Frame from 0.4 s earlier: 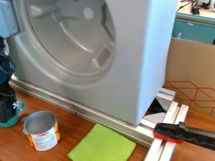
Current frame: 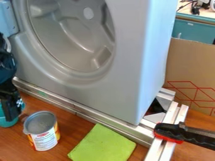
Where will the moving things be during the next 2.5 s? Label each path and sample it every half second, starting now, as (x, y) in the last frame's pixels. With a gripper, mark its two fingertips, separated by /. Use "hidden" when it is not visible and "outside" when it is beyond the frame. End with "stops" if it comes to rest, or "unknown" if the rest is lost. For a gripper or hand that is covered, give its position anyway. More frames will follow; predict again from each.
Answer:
tin can with orange and white label: (42, 131) (42, 131) (42, 131) (41, 132) (38, 137) (25, 147)
black robot gripper: (0, 112)/(10, 121) (27, 101)/(45, 108) (42, 99)/(60, 107) (44, 112)/(61, 121) (40, 124)/(57, 133) (29, 135)/(46, 145)

